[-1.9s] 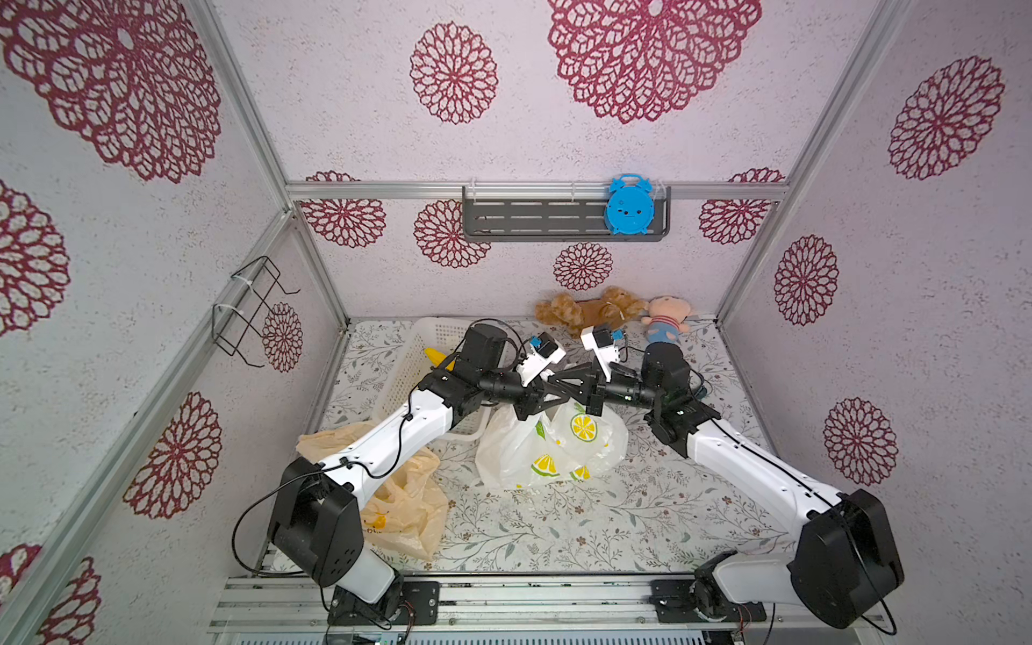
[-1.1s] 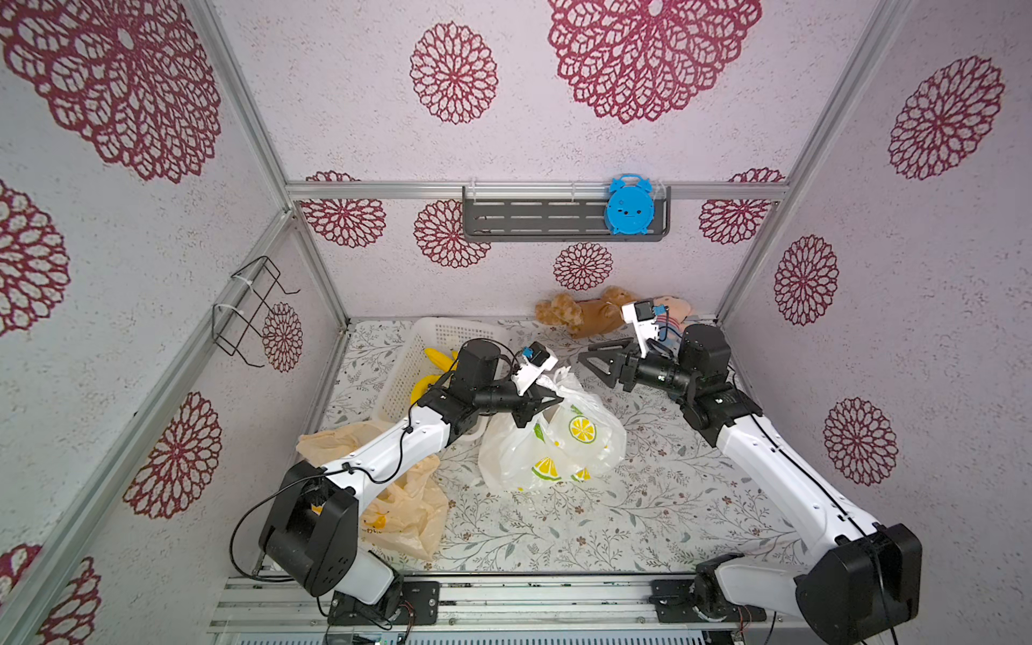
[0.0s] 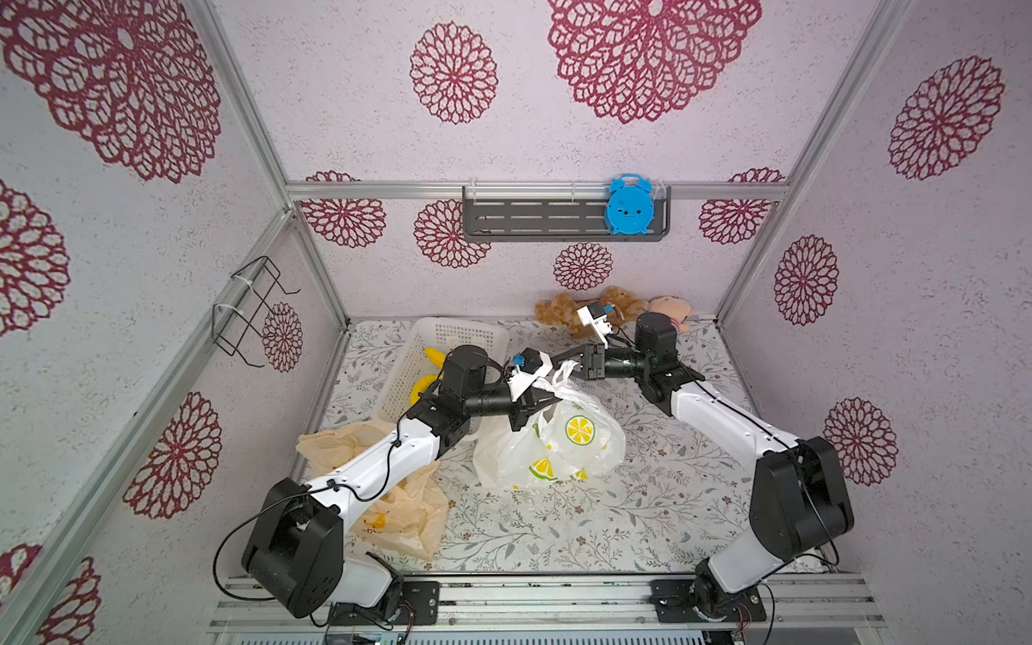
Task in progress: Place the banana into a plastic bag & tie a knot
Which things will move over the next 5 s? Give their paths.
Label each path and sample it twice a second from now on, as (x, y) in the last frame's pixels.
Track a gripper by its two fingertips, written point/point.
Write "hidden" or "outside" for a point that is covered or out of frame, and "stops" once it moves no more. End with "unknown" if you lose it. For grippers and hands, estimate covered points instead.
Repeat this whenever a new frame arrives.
robot's left gripper: (561, 395)/(562, 396) (555, 394)/(556, 396) (552, 402)/(552, 404) (552, 411)/(552, 412) (550, 415)/(550, 417) (549, 419)/(549, 421) (551, 415)/(551, 416) (552, 409)/(552, 411) (552, 408)/(552, 410) (546, 392)/(549, 411) (523, 393)/(534, 418)
robot's right gripper: (550, 361)/(551, 362) (554, 369)/(554, 369) (548, 386)/(548, 386) (551, 409)/(550, 407) (550, 417)/(548, 413) (550, 423)/(548, 417) (549, 422)/(549, 414) (551, 425)/(556, 414) (545, 426)/(549, 418) (544, 421)/(544, 420) (544, 412)/(545, 412)

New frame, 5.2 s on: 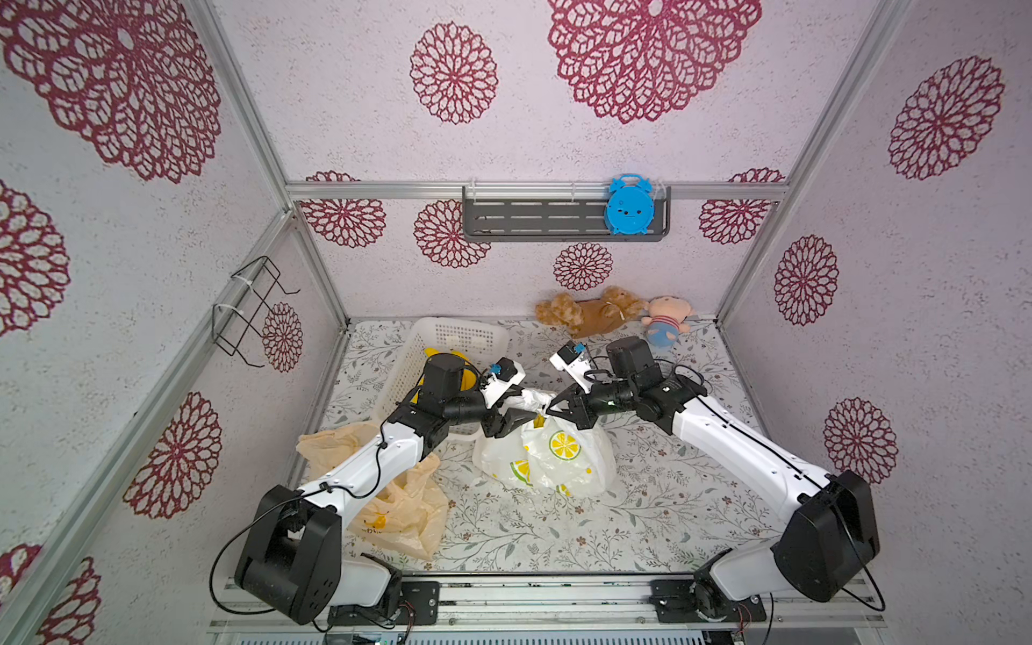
robot's left gripper: (524, 391)/(535, 415) (537, 403)/(538, 404) (542, 402)/(542, 403) (554, 403)/(554, 404) (562, 404)/(569, 412) (551, 414)/(568, 432) (529, 410)/(551, 433) (513, 379)/(543, 398) (538, 400)/(539, 400) (561, 397)/(563, 398) (560, 402)/(574, 411)
robot's right gripper: (544, 410)/(544, 409) (547, 405)/(547, 404) (548, 391)/(549, 390) (546, 378)/(547, 378) (544, 374)/(545, 374) (543, 369)/(543, 369) (541, 369)/(542, 369) (541, 372)/(541, 371) (541, 372)/(542, 372) (542, 359)/(542, 359) (543, 374)/(543, 374)

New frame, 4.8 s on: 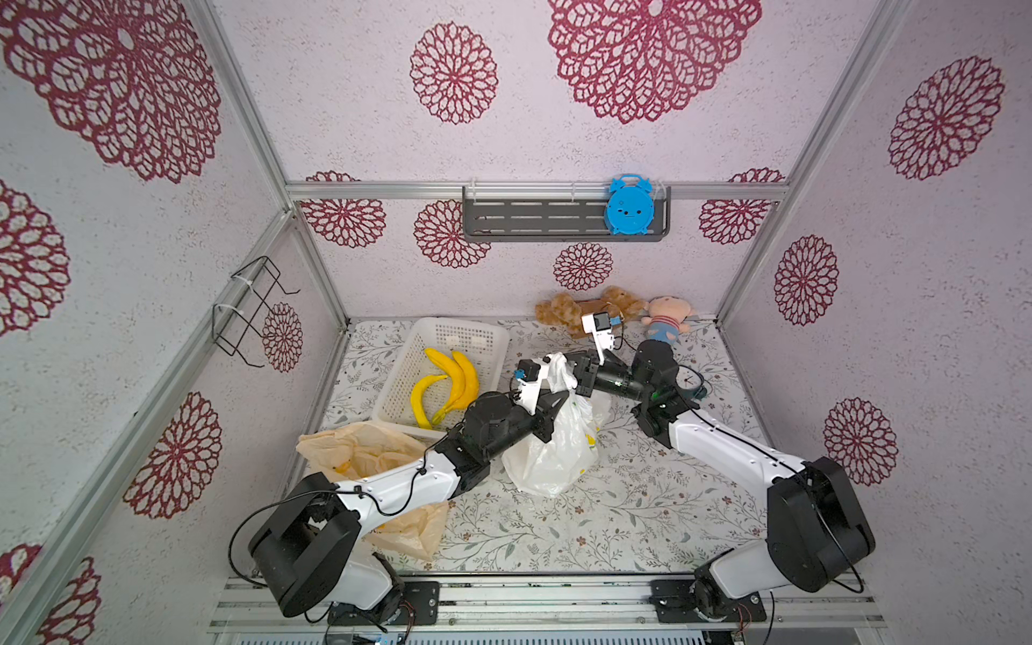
robot's left gripper: (565, 393)/(570, 396) (552, 403)/(576, 418) (528, 410)/(562, 430) (495, 390)/(527, 405) (512, 372)/(529, 380) (527, 369)/(537, 377) (530, 373)/(538, 379) (532, 374)/(533, 374) (524, 376)/(525, 376) stops

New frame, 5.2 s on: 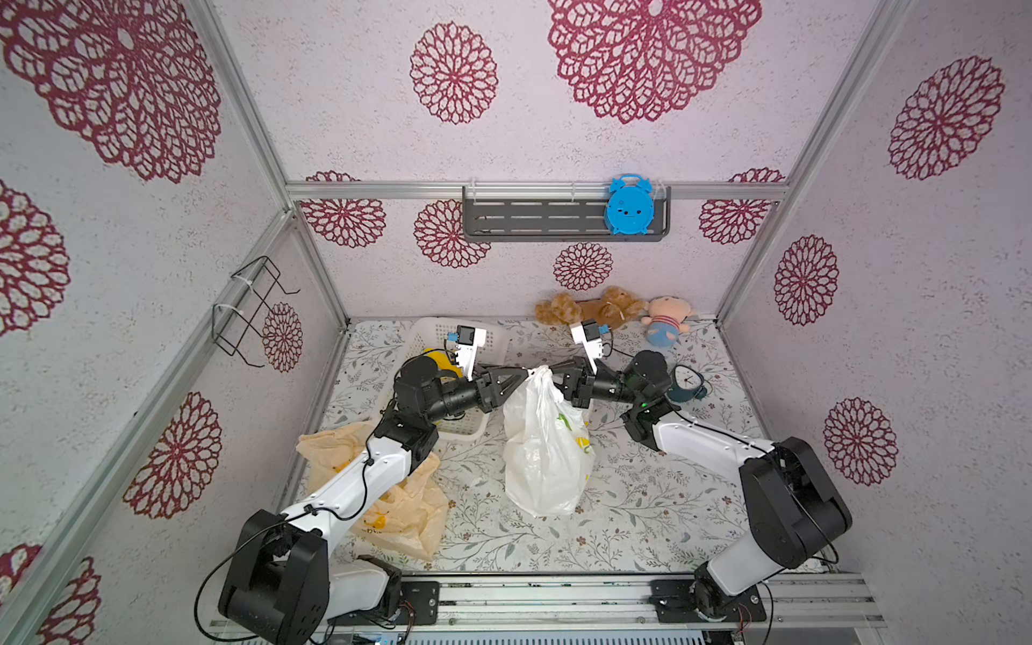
robot's left gripper: (521, 371)/(526, 373) (525, 369)/(529, 372) (524, 372)/(530, 376) (527, 377)/(527, 377) (517, 380)/(518, 380) (507, 376)/(508, 377) stops
robot's right gripper: (532, 375)/(532, 375) (531, 377)/(531, 377) (531, 378)/(531, 377) (530, 379)/(530, 378) (534, 386)/(535, 384) (548, 405)/(552, 396) (530, 406)/(540, 388) (522, 399)/(530, 387) (524, 395)/(529, 387) (525, 394)/(532, 385) (533, 389)/(533, 389)

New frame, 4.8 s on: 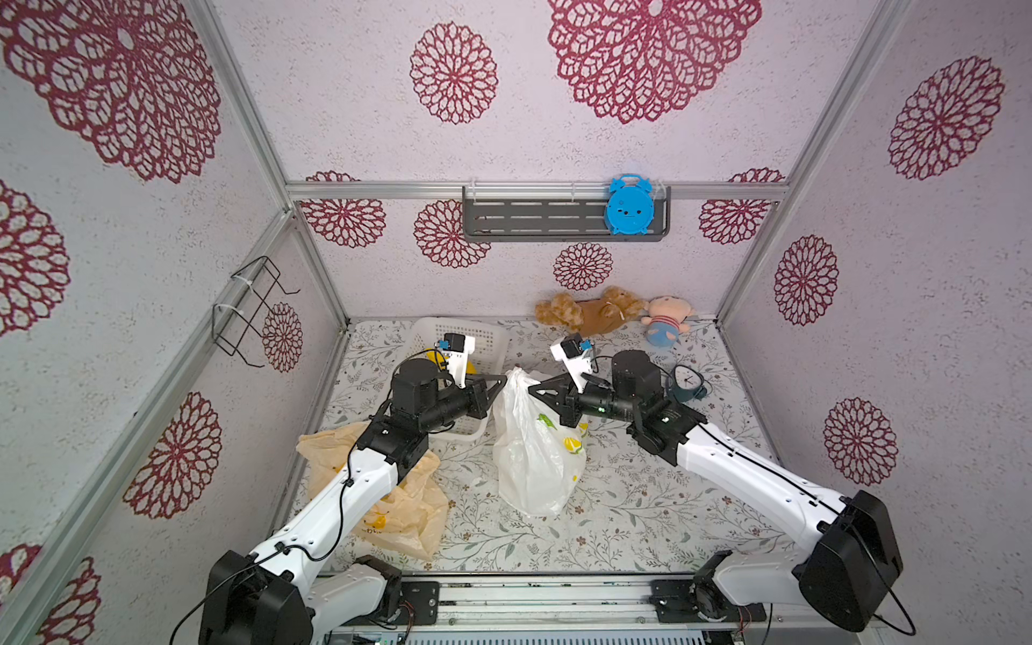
white lemon-print plastic bag: (537, 448) (548, 444) (560, 438) (597, 388) (631, 376) (642, 390) stops
white plastic basket: (442, 377) (442, 377) (442, 377) (442, 377) (442, 377) (442, 377) (442, 377) (442, 377) (442, 377) (445, 377) (469, 371)
yellow banana: hidden hidden hidden (423, 398) (423, 398) (423, 398) (423, 398) (423, 398) (423, 398) (425, 398) (448, 395)
yellow banana: (450, 379) (450, 379) (450, 379) (450, 379) (450, 379) (450, 379) (450, 379) (450, 379) (450, 379) (452, 379) (472, 376)
yellow banana: (468, 379) (468, 379) (468, 379) (468, 379) (468, 379) (468, 379) (468, 379) (468, 379) (468, 379) (470, 379) (490, 374)
robot's left gripper: (505, 379)/(506, 380) (496, 372)/(497, 372) (483, 393)/(484, 393) (514, 314)/(515, 315) (567, 314)/(568, 314) (572, 356)/(574, 356) (494, 320)/(531, 319) (386, 405)/(431, 389) (355, 419)/(391, 389) (366, 390)/(393, 362) (420, 373)/(446, 351)
robot's right gripper: (529, 390)/(529, 389) (546, 395)/(546, 394) (603, 414)/(604, 413) (661, 356)/(662, 356) (709, 357)/(709, 358) (705, 393)/(705, 393) (726, 359)/(758, 385) (599, 377)/(628, 378) (497, 447)/(519, 433) (485, 455)/(510, 439) (512, 439)/(539, 428)

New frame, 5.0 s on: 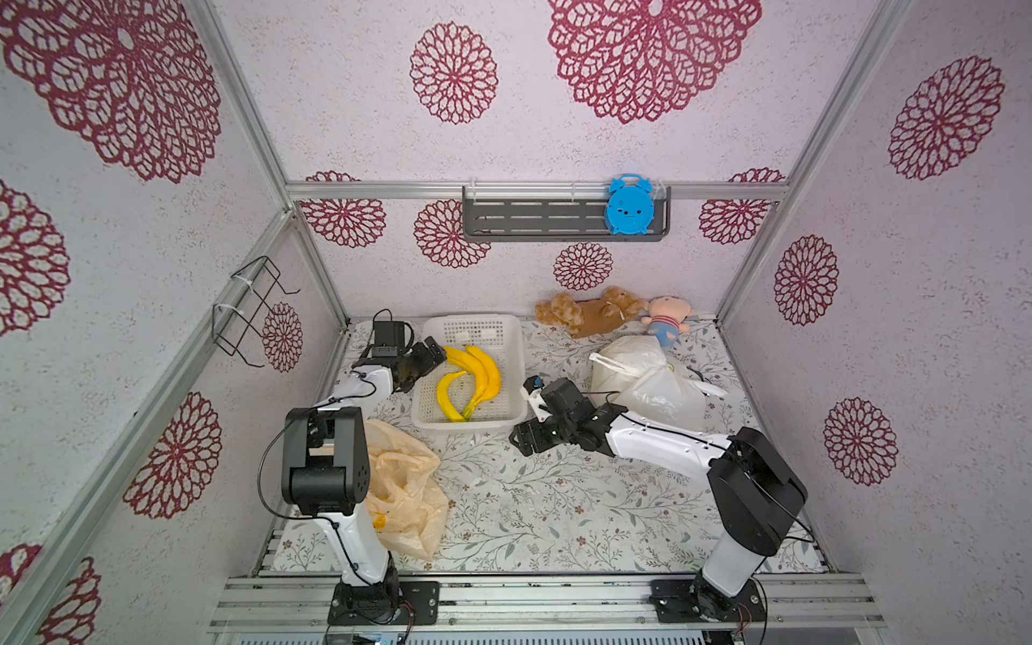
beige plastic bag: (381, 487) (381, 487) (381, 487) (378, 492) (398, 479) (442, 461) (456, 474) (456, 474) (466, 477) (479, 479) (502, 477)
white plastic basket: (469, 371) (500, 358) stops
yellow banana: (448, 395) (477, 381) stops
yellow banana: (472, 376) (501, 361) stops
yellow banana: (490, 374) (519, 361) stops
robot's left gripper: (420, 373)/(446, 351) (447, 359)/(475, 341) (348, 411)/(383, 379) (314, 461)/(339, 417) (329, 451)/(351, 410) (336, 443)/(361, 404) (365, 455)/(390, 419) (379, 441)/(401, 408) (385, 446)/(404, 418) (386, 451)/(404, 423) (392, 450)/(410, 423)
robot's right gripper: (512, 439)/(539, 428) (526, 436)/(553, 428) (488, 447)/(512, 437) (422, 468)/(442, 464) (440, 464)/(440, 463) (489, 440)/(490, 440) (508, 448)/(516, 443) (477, 435)/(490, 423) (456, 467)/(463, 459) (480, 439)/(481, 439) (535, 433)/(536, 433)

